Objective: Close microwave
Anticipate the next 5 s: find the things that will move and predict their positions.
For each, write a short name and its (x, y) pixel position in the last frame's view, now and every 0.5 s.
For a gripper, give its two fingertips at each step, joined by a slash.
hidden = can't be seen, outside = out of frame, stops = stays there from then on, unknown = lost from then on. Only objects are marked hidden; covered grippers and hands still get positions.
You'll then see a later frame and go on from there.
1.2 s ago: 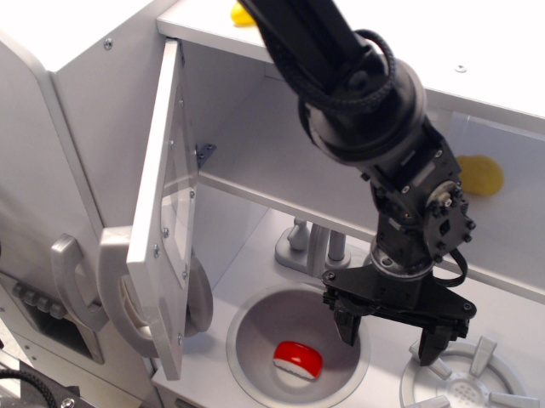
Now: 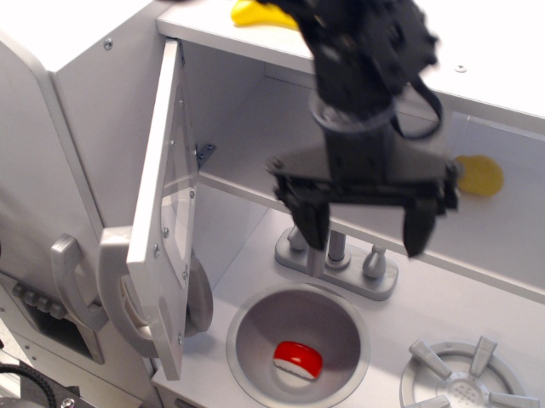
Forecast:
white microwave door: (163, 211) (163, 211) (163, 211) (163, 211) (163, 211) (215, 200) (279, 174) (284, 172) (284, 172) (284, 172) (290, 165)
black robot gripper: (318, 248)/(413, 255) (224, 177)/(325, 169) (145, 167)/(241, 159) (116, 182)/(208, 176) (119, 214)/(209, 211) (216, 213)/(308, 204) (333, 184)/(432, 171) (281, 220)/(380, 214) (207, 278)/(295, 287) (208, 279)/(285, 290) (236, 244)/(311, 248)

